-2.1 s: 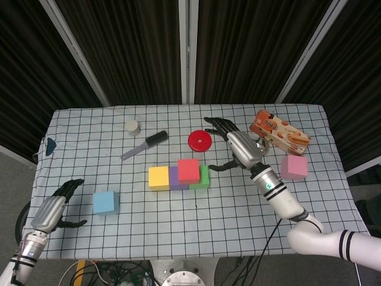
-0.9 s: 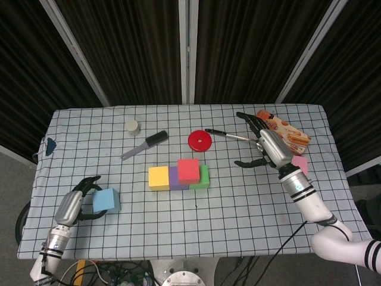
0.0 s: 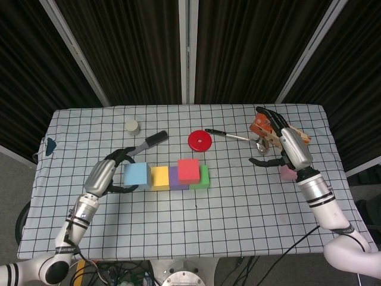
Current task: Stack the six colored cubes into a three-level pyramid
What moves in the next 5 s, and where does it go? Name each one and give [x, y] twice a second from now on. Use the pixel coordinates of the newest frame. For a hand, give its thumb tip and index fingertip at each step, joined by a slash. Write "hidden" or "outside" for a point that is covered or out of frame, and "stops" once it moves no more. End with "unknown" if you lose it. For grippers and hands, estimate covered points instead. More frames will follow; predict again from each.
light blue cube: [138, 176] [152, 173] [162, 171] [165, 171] [166, 172] stops
left robot hand: [138, 185]/[135, 148] [153, 182]/[150, 146] [164, 180]/[161, 145] [166, 180]/[164, 145] [167, 181]/[165, 146] [168, 181]/[167, 146] [169, 180]/[168, 146] [170, 181]/[168, 146] [171, 182]/[170, 147] [170, 183]/[170, 147] [151, 178]/[148, 142]
right robot hand: [249, 159]/[257, 108] [252, 160]/[260, 109] [254, 161]/[261, 110] [255, 161]/[261, 111] [256, 161]/[263, 112] [258, 161]/[265, 112] [259, 162]/[267, 113] [260, 163]/[268, 115] [261, 164]/[269, 116] [261, 165]/[269, 117] [254, 167]/[259, 121]

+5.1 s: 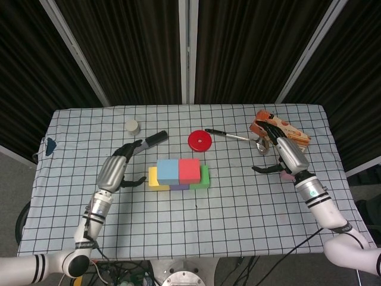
left robot hand: [146, 177]/[142, 141] [119, 171]/[110, 135] [99, 170]/[86, 135] [91, 170]/[77, 136] [87, 171]/[72, 138] [88, 171]/[73, 138] [88, 171]/[73, 138] [86, 174]/[71, 140] [86, 178]/[72, 143] [90, 181]/[77, 146] [95, 183]/[82, 148]
right robot hand: [252, 167]/[256, 122] [227, 172]/[225, 130] [211, 174]/[208, 137] [205, 174]/[201, 138] [200, 176]/[196, 140] [199, 177]/[195, 141] [204, 173]/[200, 136] [255, 175]/[257, 134] [290, 179]/[296, 137] [294, 182]/[299, 143] [292, 179]/[296, 143]

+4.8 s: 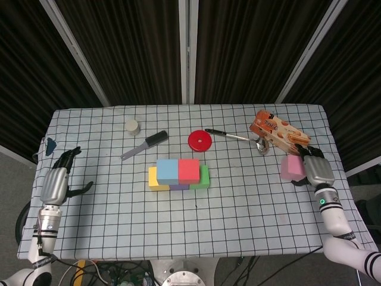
pink cube: [294, 167] [293, 165] [277, 152] [244, 148] [210, 153] [192, 160] [184, 161] [180, 164] [178, 166] stops
left robot hand: [92, 182]/[80, 147] [95, 183]/[82, 147] [90, 181]/[75, 146] [84, 179]/[68, 145] [80, 179]/[62, 145] [77, 180]/[58, 146] [74, 182]/[56, 148] stops
right robot hand: [291, 181]/[295, 144] [291, 175]/[296, 138] [274, 164]/[278, 121] [242, 160]/[241, 114] [208, 165]/[201, 119] [187, 172]/[180, 126] [179, 173]/[173, 127] [175, 176]/[169, 130] [173, 178]/[167, 133] stops

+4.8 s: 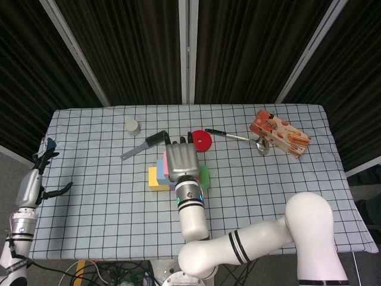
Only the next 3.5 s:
left robot hand: [72, 182]/[54, 148] [73, 183]/[55, 149] [72, 183]/[55, 149] [73, 184]/[55, 149] [74, 184]/[57, 149] [76, 185]/[62, 149] [73, 193]/[64, 156] [65, 206]/[58, 166]
right robot hand: [170, 178]/[165, 133] [170, 178]/[166, 133] [171, 178]/[167, 133] [172, 179]/[167, 134] [178, 180]/[173, 132] [210, 174]/[206, 124] [271, 180]/[273, 133] [310, 197]/[314, 156]

